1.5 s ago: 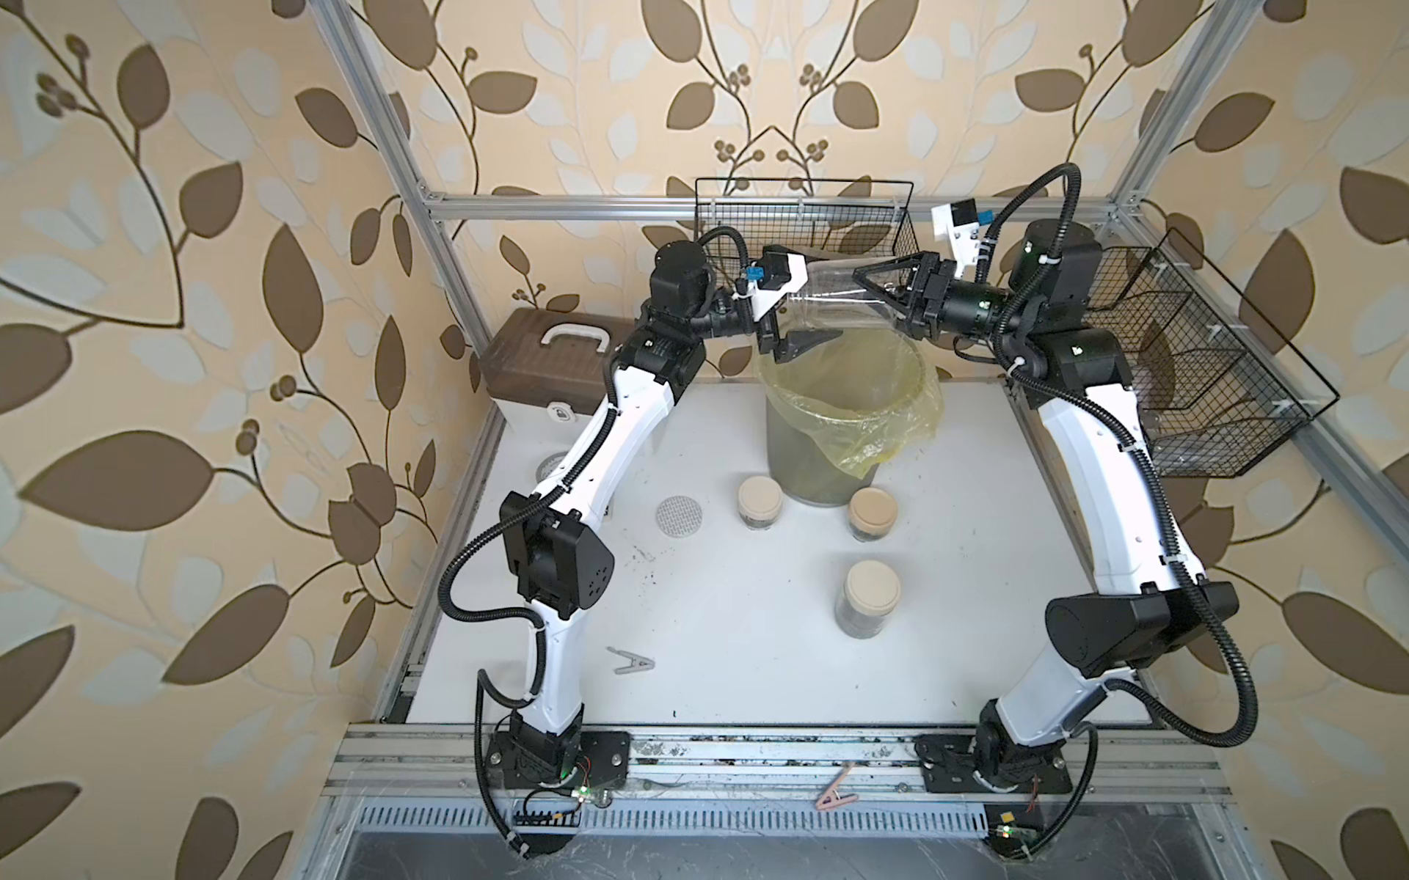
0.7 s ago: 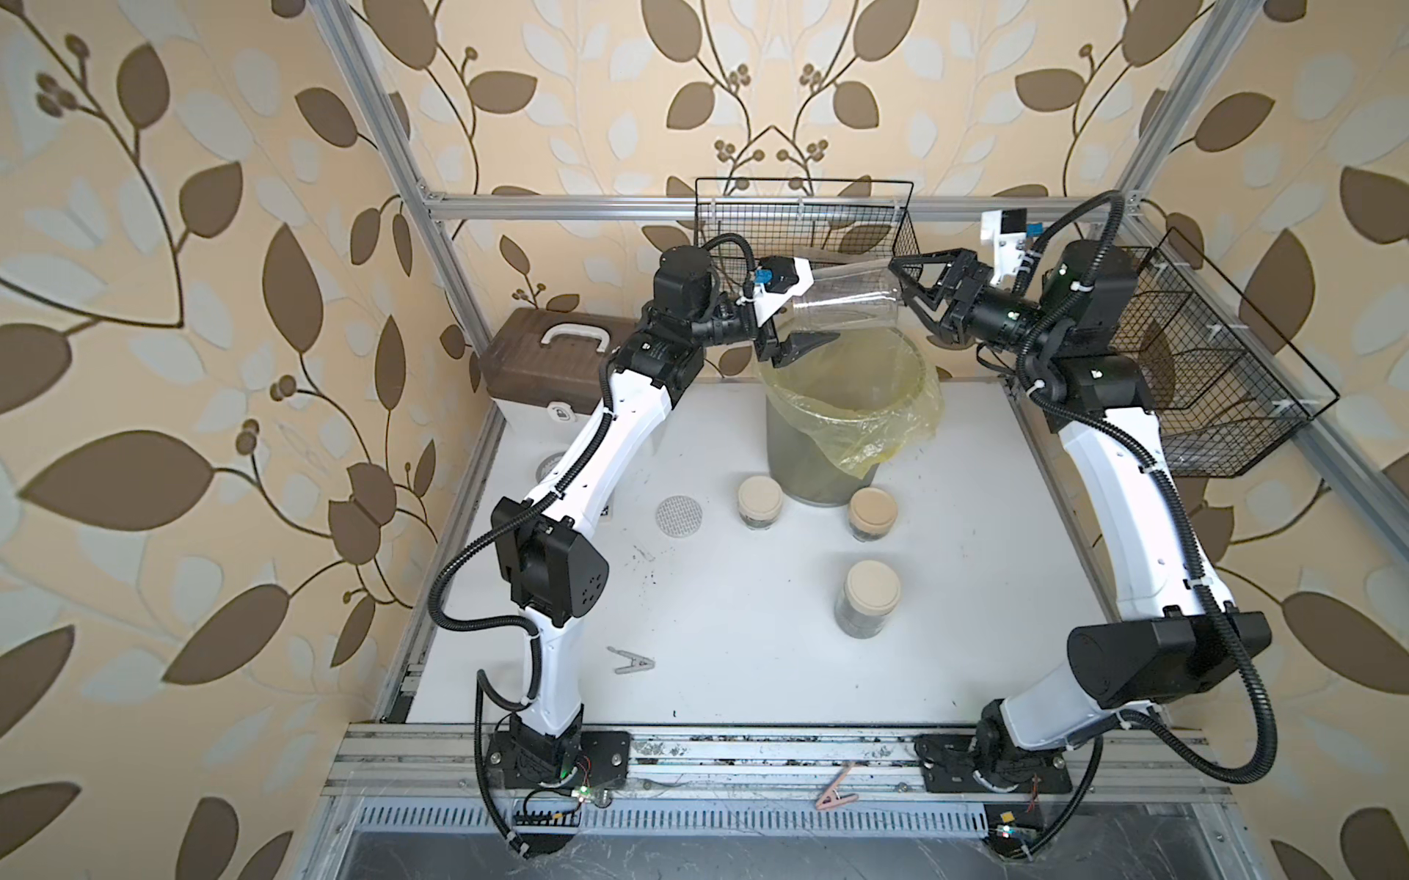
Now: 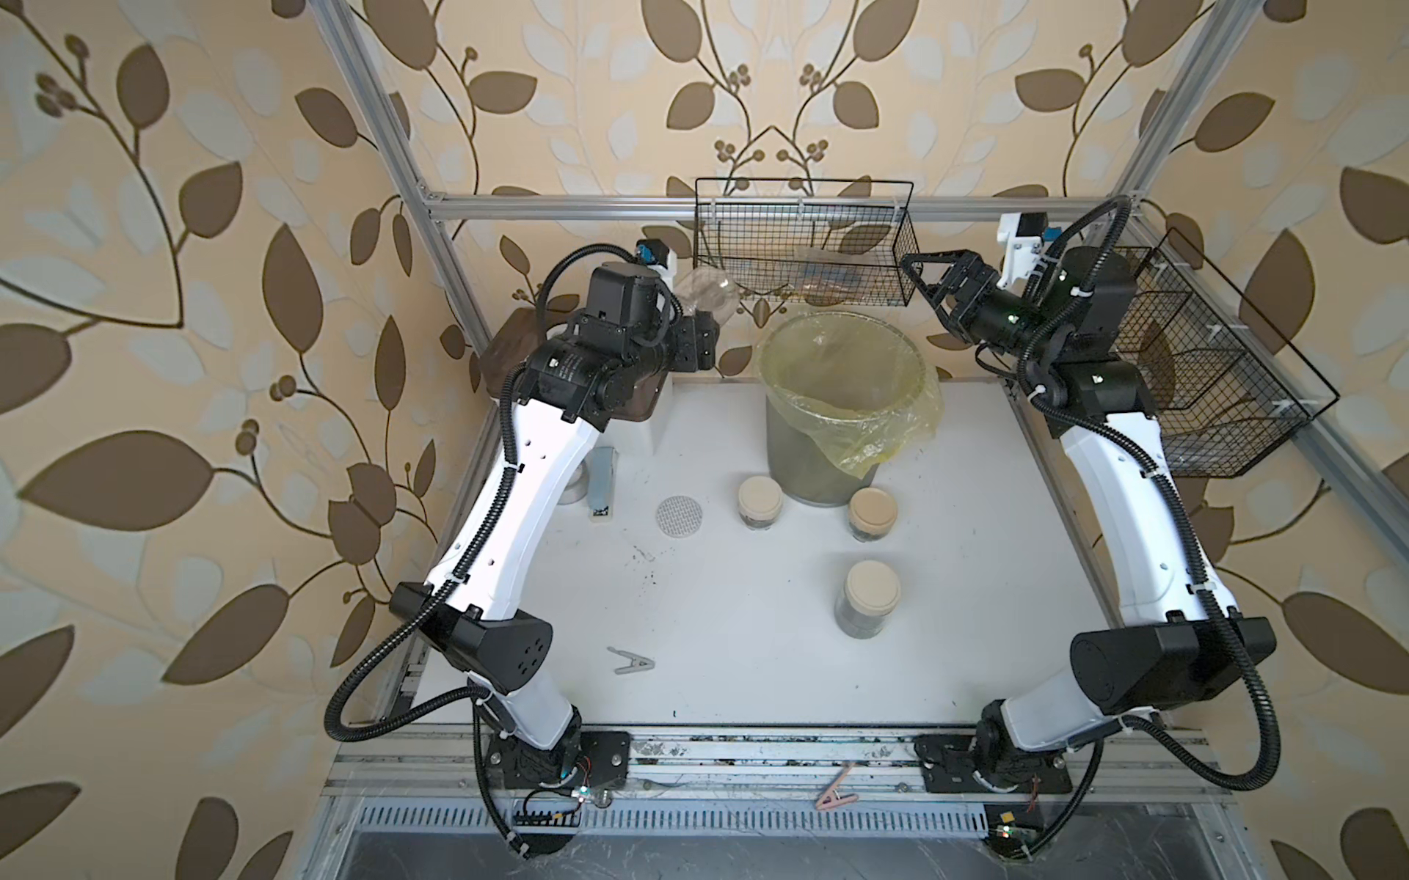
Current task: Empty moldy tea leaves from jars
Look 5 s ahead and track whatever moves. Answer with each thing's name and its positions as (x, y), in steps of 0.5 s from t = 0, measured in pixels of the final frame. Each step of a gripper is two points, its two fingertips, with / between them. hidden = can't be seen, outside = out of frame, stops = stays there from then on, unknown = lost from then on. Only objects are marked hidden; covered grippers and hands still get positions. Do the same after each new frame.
empty clear jar: (702, 299) (669, 375) (636, 451) (633, 476) stops
robot's left gripper: (664, 331)/(716, 332) (648, 462)/(696, 456) (612, 478)/(659, 471) (612, 491)/(662, 480) (609, 494)/(661, 483) (650, 431)/(700, 415) (731, 474)/(778, 494) (735, 482)/(773, 516) (738, 486)/(773, 520) (747, 491)/(778, 518) (734, 502)/(768, 525)
robot's right gripper: (905, 259)/(926, 289) (886, 273)/(914, 299) (894, 283)/(926, 307) (893, 283)/(927, 307) (898, 282)/(932, 306) (910, 291)/(945, 319) (919, 298)/(954, 326) (926, 298)/(962, 325) (924, 302)/(962, 330) (925, 299)/(962, 326) (891, 323)/(932, 337)

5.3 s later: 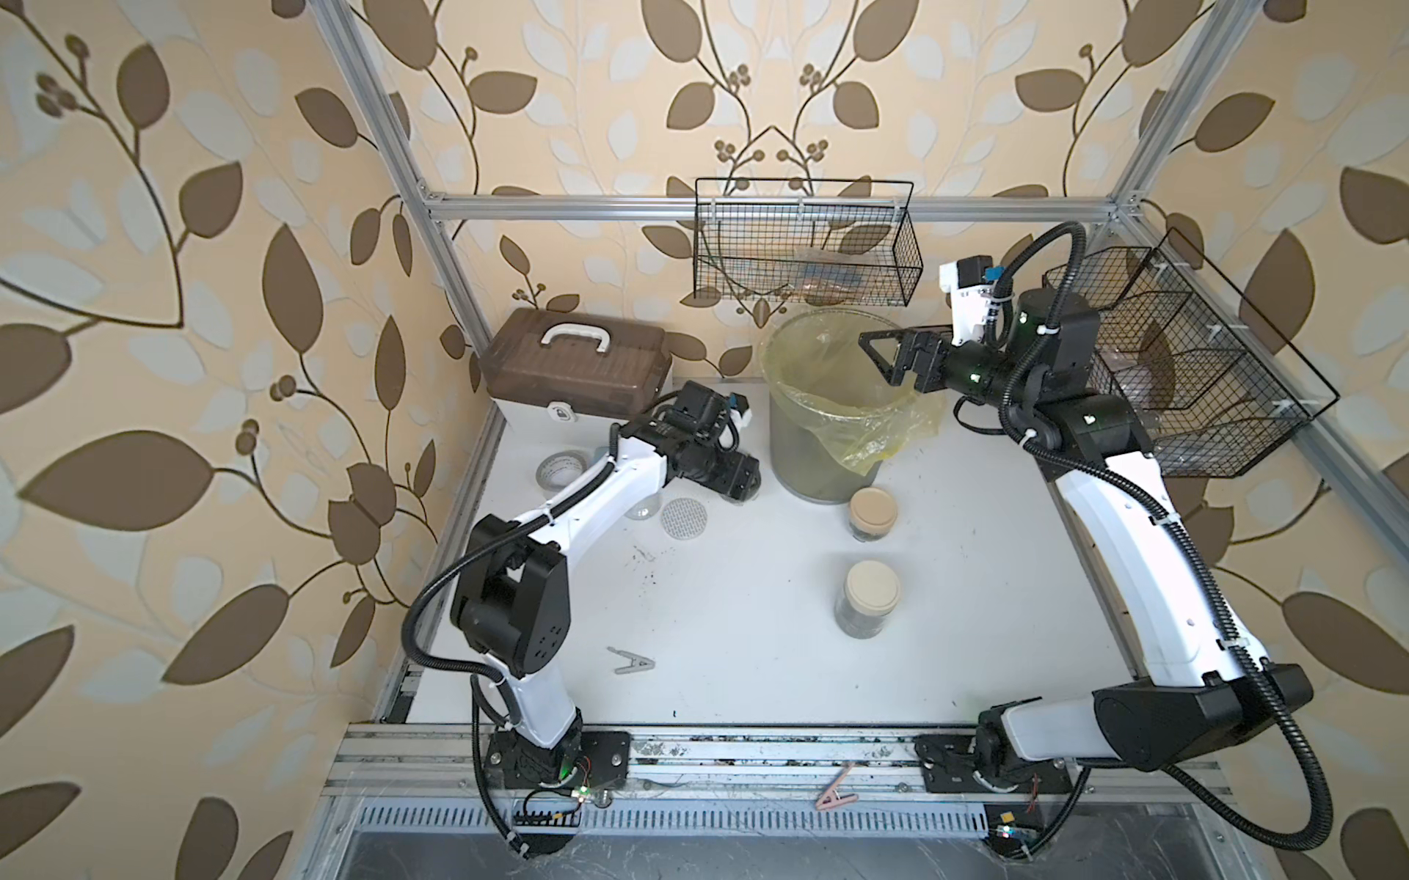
clear tea leaf jar: (740, 477) (735, 378) (762, 337) (774, 346) (782, 352) (784, 351) (787, 342) (794, 331) (823, 325) (857, 327) (846, 345)
beige jar lid: hidden (722, 372) (743, 333) (753, 341) (755, 343) (756, 339) (761, 326) (773, 316) (806, 310) (840, 314) (826, 332)
robot's left gripper: (716, 467)/(755, 482) (715, 375)/(752, 369) (748, 335)/(774, 322) (758, 347)/(779, 334) (763, 350)/(782, 336) (763, 346)/(782, 333) (769, 333)/(788, 309) (771, 317)/(798, 294) (766, 290)/(798, 286) (784, 280)/(804, 319) (806, 295)/(814, 339)
robot's right gripper: (861, 339)/(906, 334) (810, 402)/(849, 346) (771, 399)/(802, 337) (773, 382)/(804, 316) (761, 375)/(787, 313) (759, 369)/(779, 317) (760, 353)/(788, 304) (767, 345)/(801, 297) (798, 341)/(837, 298) (835, 350)/(869, 302) (818, 374)/(845, 322)

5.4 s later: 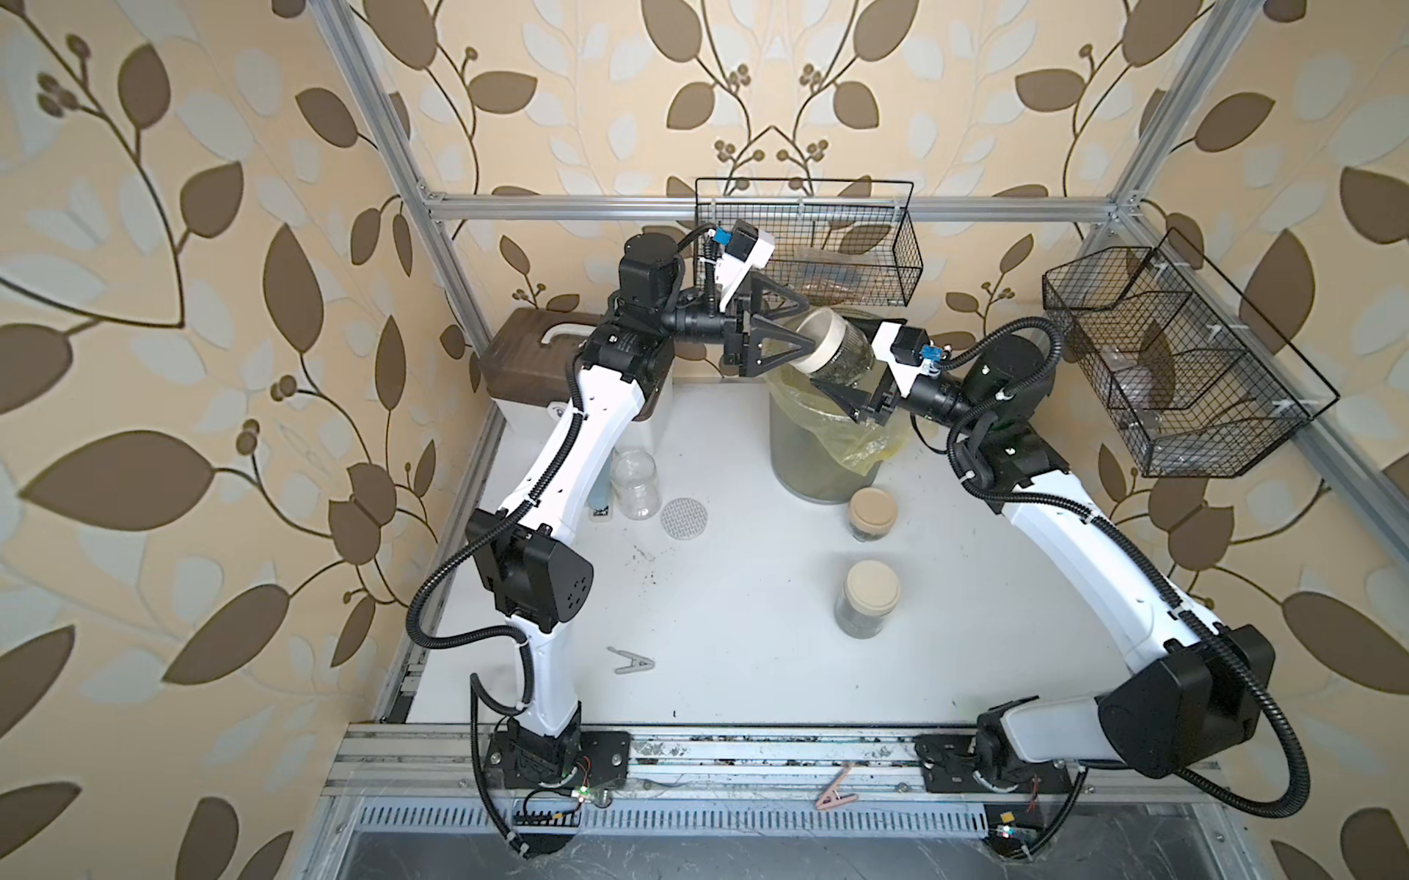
clear tea leaf jar: (837, 350) (832, 352) (830, 352) (829, 353) (817, 336) (806, 321) (803, 320) (817, 310) (844, 299) stops
beige jar lid: (817, 339) (812, 341) (808, 341) (810, 342) (800, 323) (790, 306) (787, 304) (799, 292) (824, 281) stops
robot's left gripper: (811, 306)/(815, 346) (813, 327)/(819, 367) (812, 333)/(820, 376) (816, 329)/(822, 362) (804, 319)/(825, 325) (769, 310)/(804, 287) (771, 316)/(800, 279) (737, 260)/(786, 239) (757, 247)/(799, 269) (793, 262)/(816, 260) (806, 282)/(827, 293)
robot's right gripper: (814, 377)/(840, 325) (809, 380)/(834, 328) (807, 383)/(831, 331) (808, 384)/(832, 332) (800, 363)/(833, 314) (781, 340)/(819, 293) (782, 339)/(820, 292) (784, 337)/(823, 291) (822, 318)/(859, 271) (818, 330)/(849, 279) (814, 331)/(844, 280)

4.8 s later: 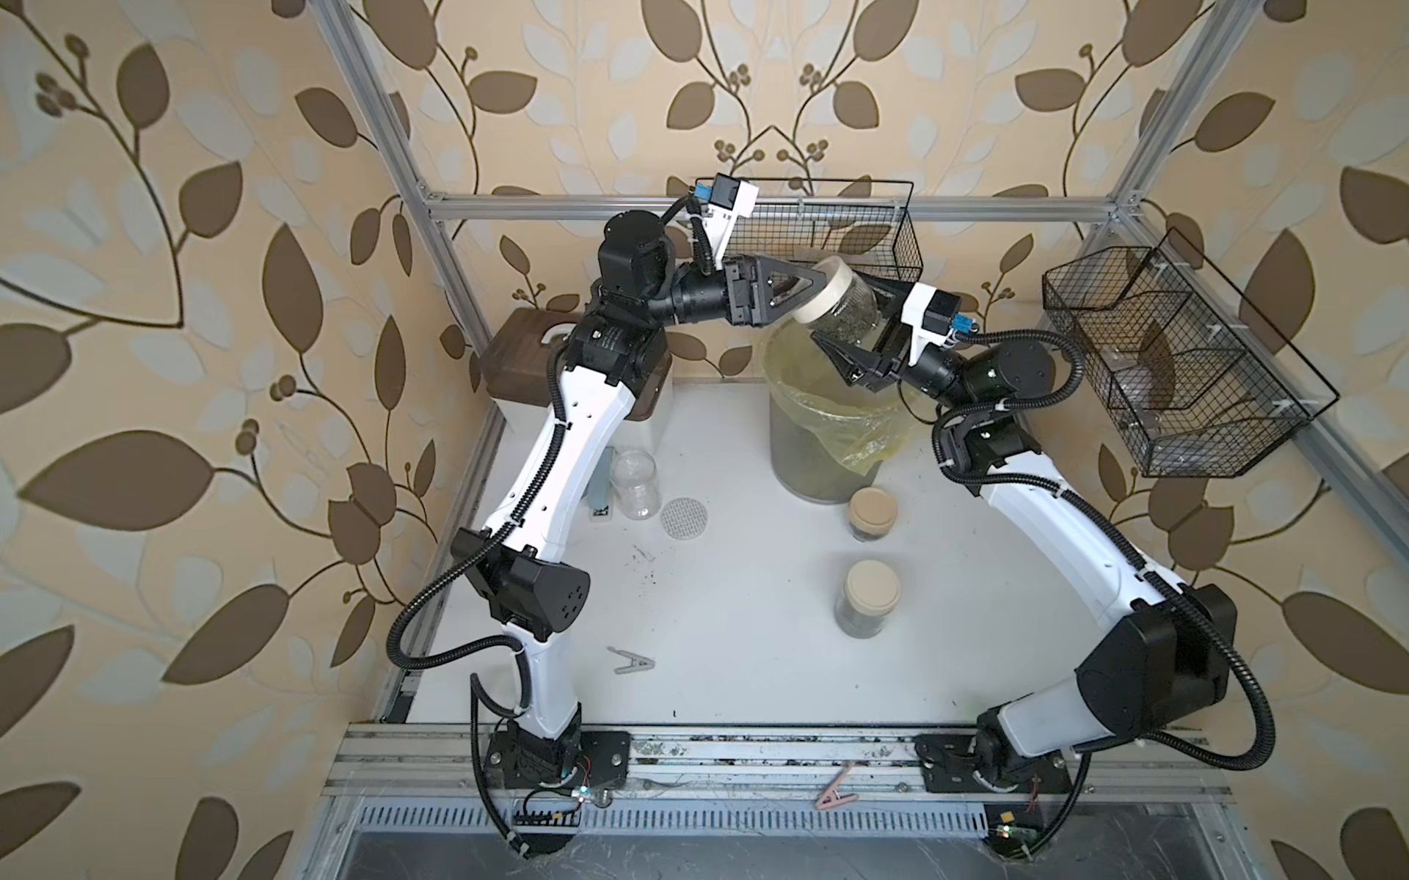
clear tea leaf jar: (841, 304) (835, 301) (819, 295) (788, 304) (784, 315) (839, 298) (879, 302) (882, 321) (877, 326) (874, 326) (867, 320)
beige jar lid: (821, 290) (815, 288) (799, 282) (757, 285) (720, 283) hidden hidden hidden hidden hidden (722, 453)
robot's left gripper: (802, 274)/(823, 279) (808, 286)/(825, 298) (790, 280)/(817, 269) (741, 306)/(773, 267) (708, 308)/(737, 263) (650, 347)/(695, 321) (666, 412)/(708, 399) (694, 442)/(731, 434) (702, 452)/(738, 445) (701, 456)/(744, 448) (694, 427)/(740, 410)
robot's right gripper: (817, 330)/(847, 278) (808, 334)/(837, 283) (795, 317)/(830, 268) (760, 327)/(793, 278) (761, 340)/(794, 294) (808, 309)/(856, 260) (851, 326)/(908, 271) (846, 344)/(900, 294) (842, 345)/(895, 297) (838, 345)/(891, 296) (834, 335)/(886, 293)

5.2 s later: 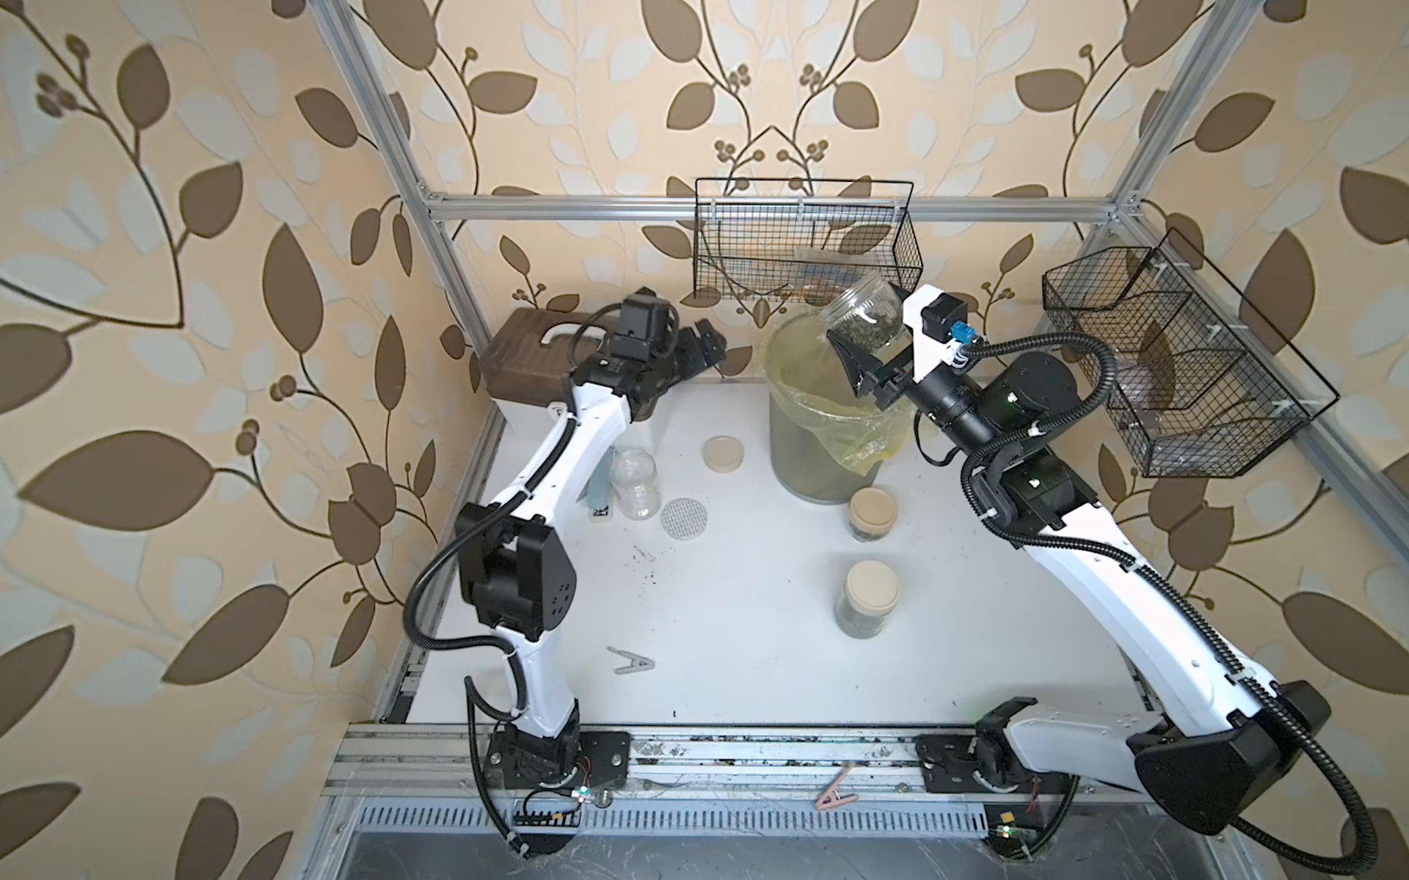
clear tea leaf jar: (863, 317) (856, 301) (852, 284) (843, 271) (826, 289) (827, 291) (838, 296) (870, 305) (876, 313) (867, 323) (864, 334)
robot's left gripper: (683, 367)/(727, 342) (745, 271)/(771, 238) (812, 263)/(832, 241) (819, 272)/(839, 252) (820, 272)/(834, 251) (822, 275)/(832, 248) (811, 279)/(831, 250) (738, 295)/(778, 281) (730, 307)/(776, 310) (736, 321)/(782, 326) (743, 322)/(788, 330)
robot's right gripper: (833, 330)/(883, 291) (828, 313)/(875, 277) (819, 289)/(864, 255) (811, 285)/(855, 250) (797, 304)/(838, 268) (798, 304)/(840, 269) (812, 311)/(854, 278) (858, 313)/(903, 286) (849, 327)/(891, 310) (842, 325)/(883, 317) (840, 329)/(881, 326)

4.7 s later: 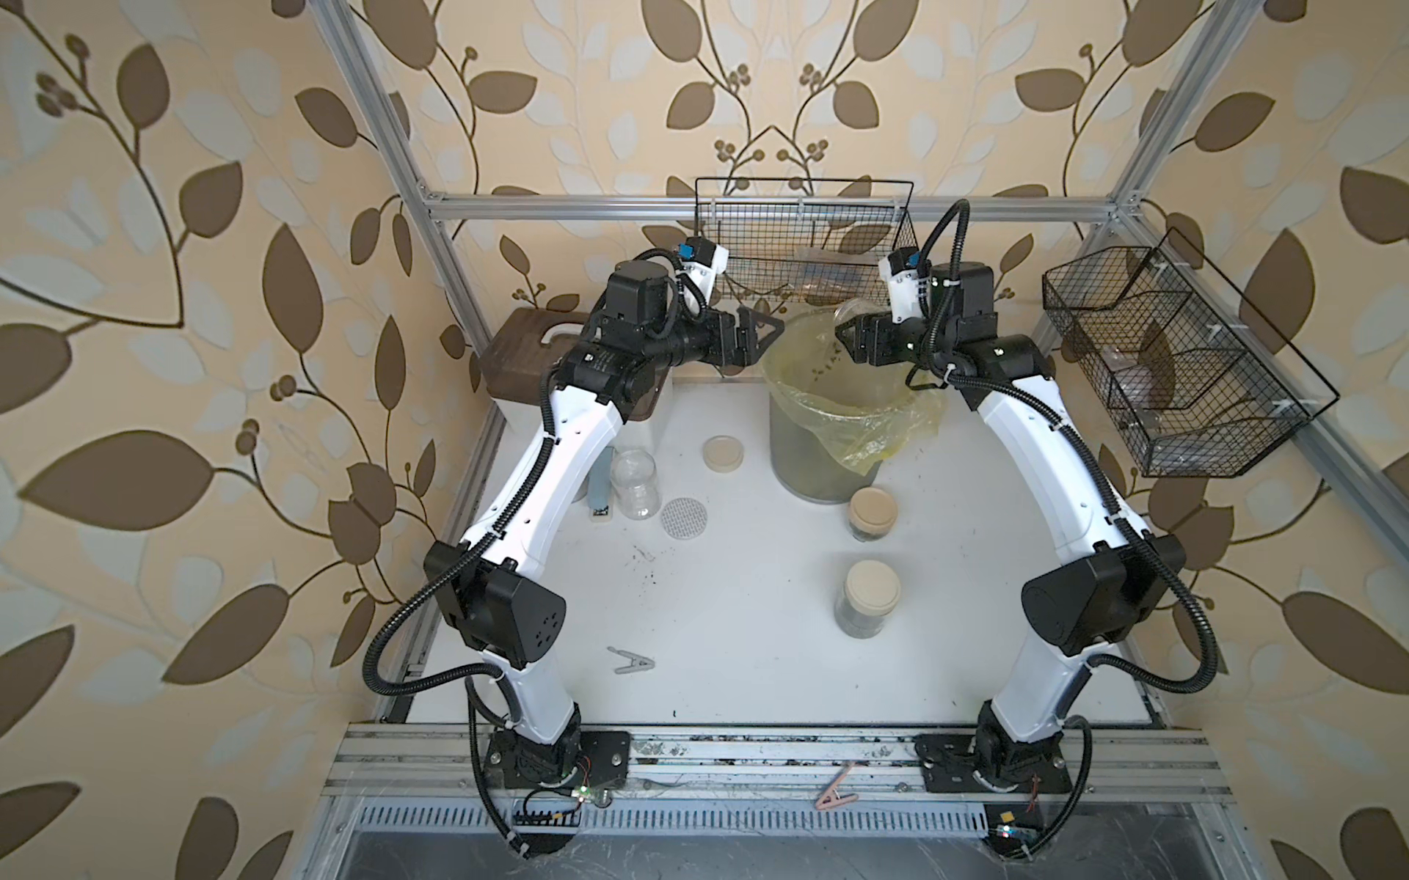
clear tea leaf jar: (865, 326) (863, 340) (861, 354) (862, 346) (852, 351) (839, 362) (852, 349) (887, 307) (878, 293) stops
robot's left gripper: (738, 321)/(784, 328) (743, 322)/(789, 331) (749, 323)/(795, 334) (750, 329)/(795, 346) (761, 333)/(800, 363) (768, 349)/(804, 391) (763, 333)/(805, 373) (791, 301)/(813, 257) (842, 306)/(858, 262) (856, 299)/(875, 262) (862, 303)/(875, 266)
robot's right gripper: (840, 330)/(881, 324) (838, 334)/(879, 333) (837, 358)/(877, 363) (837, 345)/(877, 351) (845, 314)/(885, 323) (818, 363)/(858, 368) (828, 349)/(869, 349) (864, 311)/(904, 301) (856, 297)/(892, 284) (846, 296)/(880, 282) (845, 297)/(881, 282)

